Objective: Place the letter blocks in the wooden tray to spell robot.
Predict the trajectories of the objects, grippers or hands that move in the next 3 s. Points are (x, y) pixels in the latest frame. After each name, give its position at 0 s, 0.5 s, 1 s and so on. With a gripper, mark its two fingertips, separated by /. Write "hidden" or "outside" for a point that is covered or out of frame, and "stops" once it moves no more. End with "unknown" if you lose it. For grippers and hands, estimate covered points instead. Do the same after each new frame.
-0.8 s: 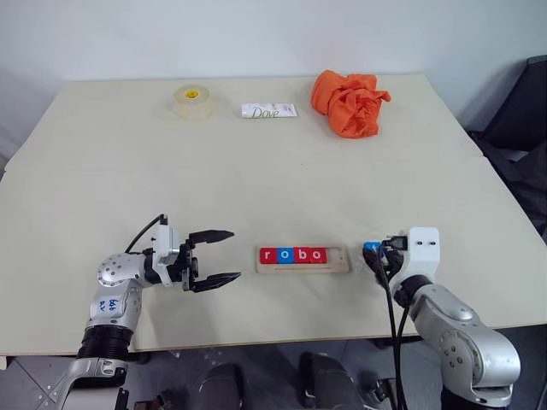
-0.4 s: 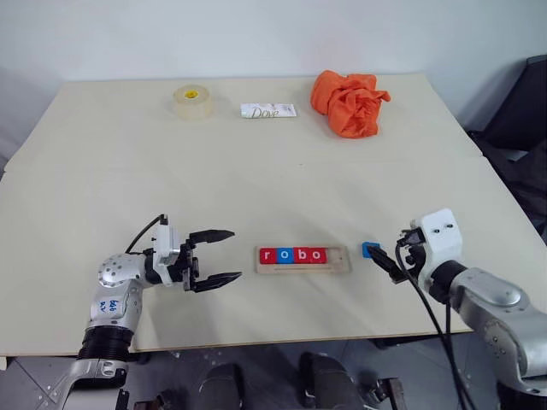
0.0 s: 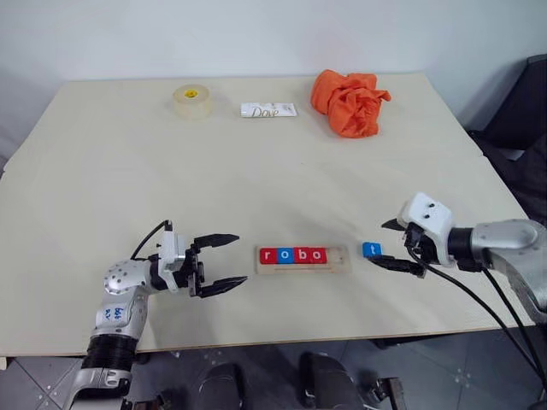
blue letter t block: (372, 249) (369, 250) (356, 246) (343, 249) (340, 254) stops
right gripper: (367, 257)/(380, 225) (367, 259)/(373, 238) (355, 256)/(358, 239) (343, 259)/(345, 241) (342, 262)/(343, 240) (344, 263)/(344, 233) (346, 263)/(345, 226)

